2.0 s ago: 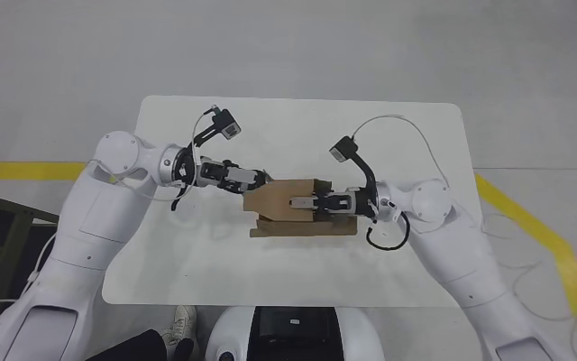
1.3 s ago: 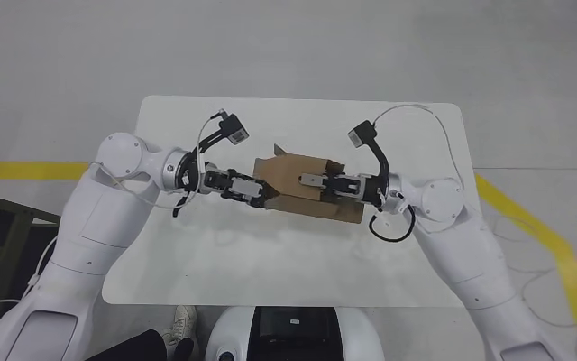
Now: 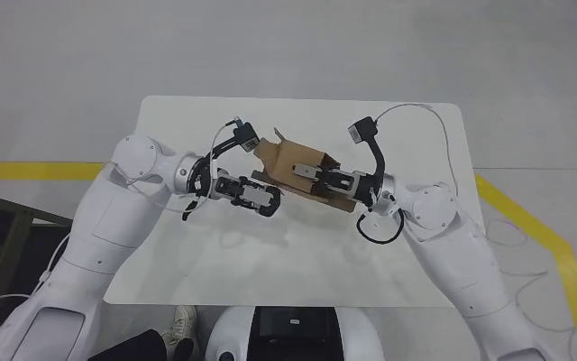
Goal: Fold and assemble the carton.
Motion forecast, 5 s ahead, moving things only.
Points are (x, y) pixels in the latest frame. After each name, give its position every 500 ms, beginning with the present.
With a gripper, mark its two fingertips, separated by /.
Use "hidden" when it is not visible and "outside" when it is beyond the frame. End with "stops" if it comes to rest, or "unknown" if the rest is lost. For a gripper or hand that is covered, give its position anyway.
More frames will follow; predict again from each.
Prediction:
brown cardboard carton: (302, 172) (302, 166) (301, 160) (301, 162) (301, 170) (300, 177) (297, 175) (288, 180) (283, 184) (279, 185) (293, 182)
robot's left gripper: (279, 205)/(270, 200) (275, 195)/(265, 192) (277, 182)/(267, 177) (279, 177)/(270, 170) (265, 170)/(255, 161) (257, 166)/(246, 153) (262, 176)/(253, 162) (262, 171)/(243, 156) (262, 171)/(242, 155) (261, 170)/(242, 154) (252, 165)/(239, 153)
robot's right gripper: (293, 167)/(293, 167) (298, 159)/(298, 159) (299, 150)/(299, 150) (293, 152)/(293, 152) (303, 151)/(303, 152) (298, 174)/(298, 174) (299, 165)/(298, 165) (287, 176)/(287, 176) (279, 186)/(279, 186) (277, 185)/(277, 185) (304, 168)/(304, 168)

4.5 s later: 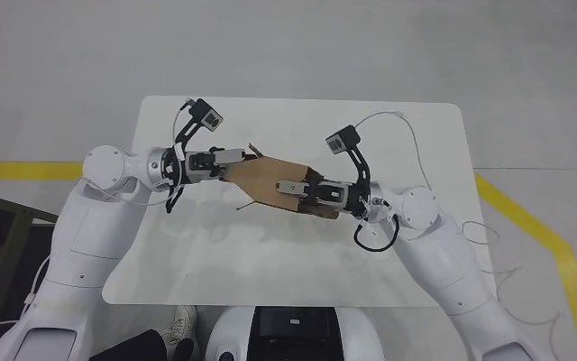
brown cardboard carton: (279, 185) (293, 182) (307, 179) (315, 177) (315, 177) (315, 177) (315, 177) (313, 182) (308, 192) (304, 195) (303, 198)
robot's left gripper: (261, 170)/(242, 154) (252, 165)/(239, 153) (246, 169)/(243, 168) (236, 140)/(247, 171) (240, 145)/(250, 197) (239, 147)/(253, 200) (240, 153)/(257, 214) (257, 167)/(269, 231) (276, 178)/(280, 247) (278, 182)/(279, 253) (278, 181)/(277, 253)
robot's right gripper: (277, 185)/(277, 185) (304, 168)/(304, 168) (315, 166)/(315, 166) (315, 166)/(315, 166) (315, 166)/(315, 166) (315, 166)/(315, 166) (315, 166)/(315, 166) (311, 173)/(311, 173) (306, 184)/(305, 184) (301, 189)/(301, 189) (299, 195)/(299, 195)

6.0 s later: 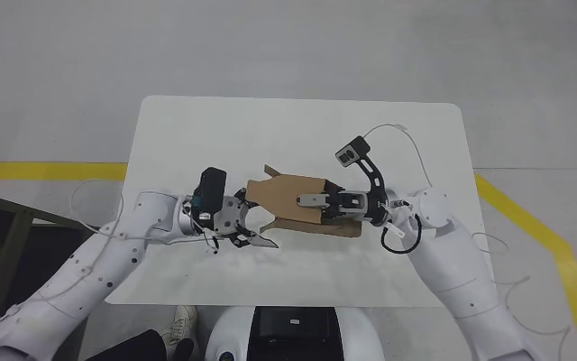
robot's left gripper: (279, 187)/(276, 249) (279, 193)/(276, 241) (275, 193)/(271, 238) (272, 196)/(269, 229) (272, 199)/(268, 228) (270, 200)/(267, 222) (272, 200)/(271, 217) (276, 205)/(274, 224) (279, 209)/(277, 230) (277, 207)/(276, 229) (261, 183)/(261, 217)
robot's right gripper: (297, 200)/(297, 200) (296, 202)/(296, 203) (295, 204)/(295, 204) (294, 205)/(294, 206) (292, 207)/(292, 207) (292, 207)/(291, 207) (290, 208)/(289, 208) (289, 207)/(289, 208) (289, 208)/(289, 208) (288, 208)/(288, 208) (295, 202)/(294, 202)

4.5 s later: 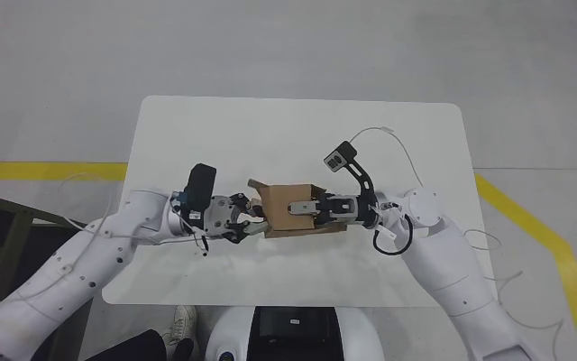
brown cardboard carton: (295, 210) (298, 203) (297, 208) (282, 218) (288, 210) (285, 213) (283, 215) (289, 207) (295, 199) (288, 202) (289, 203)
robot's left gripper: (277, 207)/(276, 229) (261, 183)/(261, 217) (224, 141)/(237, 197) (234, 135)/(250, 179) (245, 148)/(253, 202) (256, 154)/(261, 208) (256, 152)/(262, 205) (253, 149)/(260, 202) (240, 155)/(248, 210) (256, 160)/(264, 216) (252, 155)/(261, 211)
robot's right gripper: (288, 208)/(288, 208) (295, 202)/(294, 202) (294, 208)/(294, 208) (279, 218)/(279, 219) (286, 209)/(285, 209) (282, 212)/(282, 212) (280, 214)/(280, 214) (281, 211)/(281, 212) (292, 198)/(291, 198) (284, 202)/(284, 202) (286, 200)/(286, 200)

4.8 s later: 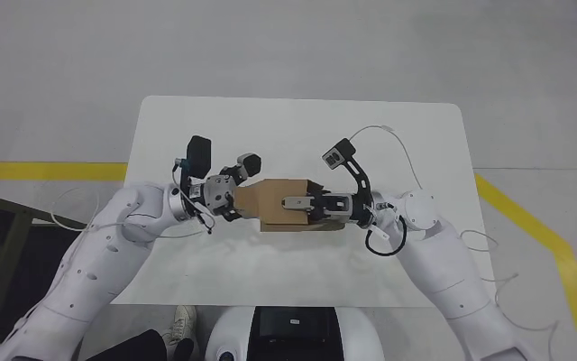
robot's left gripper: (259, 158)/(267, 216) (230, 150)/(241, 206) (225, 145)/(245, 203) (232, 149)/(253, 204) (227, 148)/(244, 204) (224, 146)/(240, 200) (230, 150)/(242, 202) (234, 156)/(245, 212) (234, 157)/(248, 210) (237, 156)/(249, 212) (240, 156)/(251, 214)
robot's right gripper: (283, 202)/(282, 202) (291, 198)/(291, 199) (284, 209)/(284, 209) (277, 208)/(277, 209) (271, 210)/(271, 210) (269, 212)/(269, 212) (266, 213)/(266, 213) (269, 207)/(268, 207) (266, 211)/(266, 212) stops

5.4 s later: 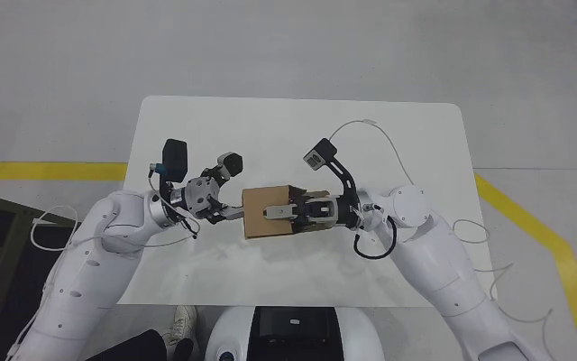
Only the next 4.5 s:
brown cardboard carton: (277, 211) (284, 210) (292, 209) (297, 211) stops
robot's left gripper: (240, 157)/(251, 215) (240, 156)/(251, 214) (225, 156)/(240, 211) (251, 187)/(261, 244) (253, 180)/(268, 231) (259, 184)/(270, 236) (270, 188)/(277, 240) (276, 181)/(283, 233) (276, 186)/(279, 238) (270, 187)/(273, 240)
robot's right gripper: (264, 213)/(264, 213) (264, 213)/(264, 213) (278, 207)/(278, 207) (284, 208)/(284, 208) (285, 214)/(285, 214) (288, 200)/(290, 214) (315, 195)/(312, 209) (319, 229)/(319, 237) stops

